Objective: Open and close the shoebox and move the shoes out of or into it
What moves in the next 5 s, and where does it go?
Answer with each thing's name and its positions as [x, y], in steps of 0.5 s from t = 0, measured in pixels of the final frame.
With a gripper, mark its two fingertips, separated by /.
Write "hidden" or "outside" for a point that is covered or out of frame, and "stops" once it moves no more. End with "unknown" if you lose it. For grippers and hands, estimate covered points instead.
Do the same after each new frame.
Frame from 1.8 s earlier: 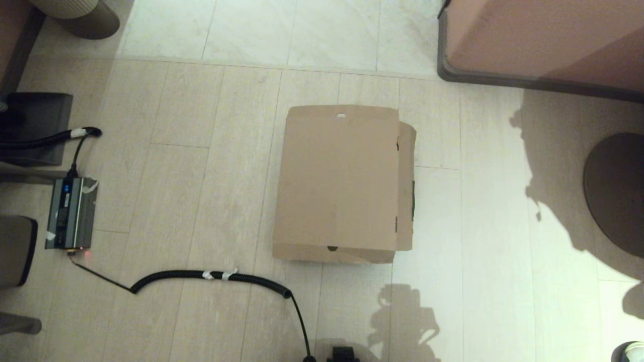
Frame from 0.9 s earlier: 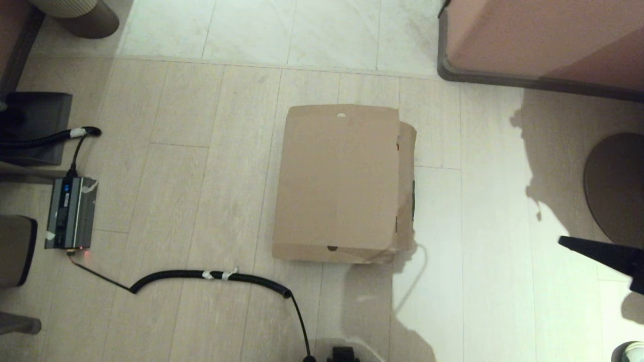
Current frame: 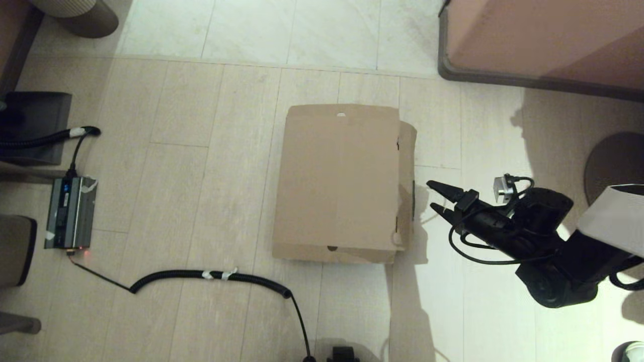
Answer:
brown cardboard shoebox: [343, 183] [343, 183] [343, 183] [343, 183] [344, 183] [348, 181] [350, 175] [346, 165] [332, 154] [307, 157] [247, 159]
robot's right gripper: [430, 182]/[434, 204] [417, 190]/[422, 212] [411, 187]/[416, 207] [413, 181]/[412, 204] [418, 172]/[413, 199] [428, 159]/[420, 189] [437, 126]/[420, 163] [419, 82]/[392, 132] [380, 29]/[340, 102] [264, 93]/[254, 140] [196, 143]/[197, 177]

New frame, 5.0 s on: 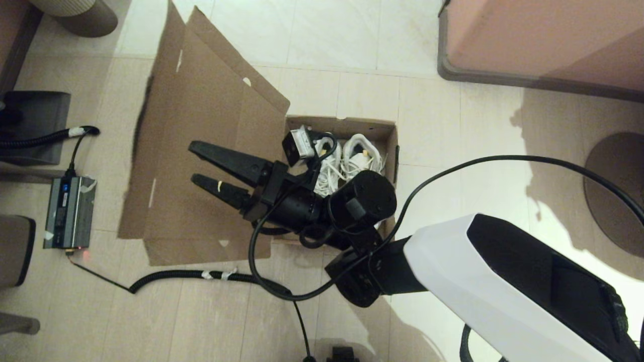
brown cardboard shoebox: [247, 159] [282, 181] stops
robot's right gripper: [196, 143]/[197, 177] [223, 161]/[231, 181] [371, 89]/[377, 107] [502, 78]/[480, 106] [521, 167]/[500, 184] [446, 188]/[458, 209] [400, 156]/[429, 174] [340, 170]/[381, 174] [325, 166]/[365, 168] stops

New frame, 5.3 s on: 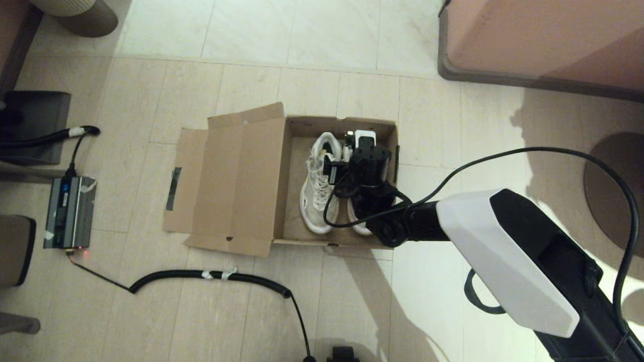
brown cardboard shoebox: [285, 181] [285, 181] [285, 181] [285, 181] [285, 181] [286, 181] [293, 183] [312, 186] [321, 189] stops
white sneaker: [321, 185] [321, 185] [321, 185] [321, 185] [321, 185] [322, 185] [329, 187] [348, 189] [357, 191] stops
white sneaker: [364, 185] [364, 185] [364, 185] [364, 185] [364, 185] [365, 185] [371, 186] [391, 188] [401, 189] stops
robot's right gripper: [327, 156]/[365, 160] [349, 161]/[375, 178] [374, 170]/[374, 171] [379, 176]/[379, 177] [385, 177]/[386, 178] [387, 182]/[387, 184] [399, 186]/[400, 187] [422, 187]/[423, 188] [419, 176]/[420, 177] [393, 157]/[406, 161] [358, 143]/[386, 145]

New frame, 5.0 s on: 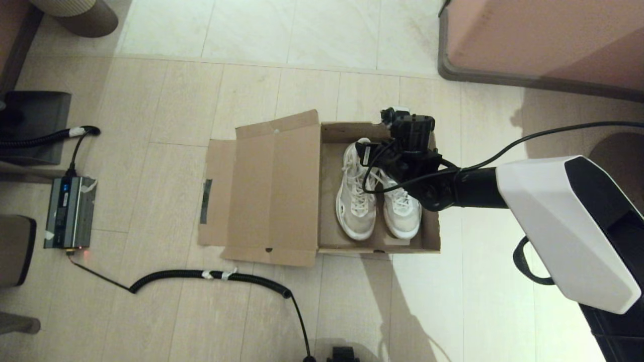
white sneaker: [357, 191] [357, 191] [357, 191] [357, 191] [357, 191] [360, 186] [363, 179] [369, 166] [391, 144] [479, 126] [480, 148]
white sneaker: [401, 189] [401, 189] [400, 189] [399, 189] [397, 188] [399, 183] [402, 177] [410, 166] [440, 145] [536, 133] [530, 154]
robot's right gripper: [358, 143]/[386, 145] [360, 147]/[395, 149] [361, 158]/[398, 159] [359, 161]/[395, 164] [357, 159]/[393, 160] [369, 164]/[384, 164] [381, 154]/[387, 154] [385, 134]/[390, 135] [416, 102]/[423, 103] [528, 87]/[536, 89] [533, 113]/[541, 114]

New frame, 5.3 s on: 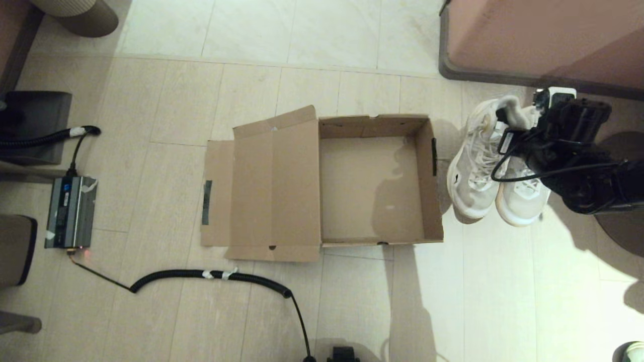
white sneaker: [480, 159] [466, 179] [460, 176] stops
white sneaker: [526, 165] [505, 184] [494, 183] stops
robot's left gripper: outside outside outside outside outside outside outside outside outside outside [75, 194]/[85, 180]
robot's right gripper: [520, 129]/[527, 129] [499, 152]/[505, 152] [488, 158]/[506, 159] [488, 158]/[524, 161] [538, 178]/[566, 181] outside outside outside stops

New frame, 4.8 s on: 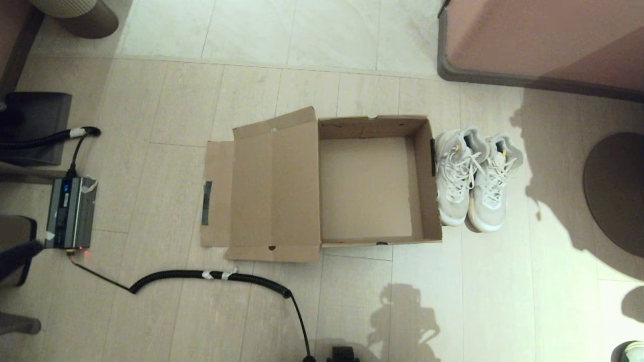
robot's left gripper: [12, 221]/[13, 220] [97, 199]/[110, 176] [136, 218]/[152, 197] [177, 206]/[193, 193] [184, 193]/[201, 183] [189, 191]/[203, 180] [197, 189]/[210, 179] [199, 190]/[213, 179] [203, 189]/[216, 177] [210, 187]/[221, 176] [216, 186]/[217, 185]

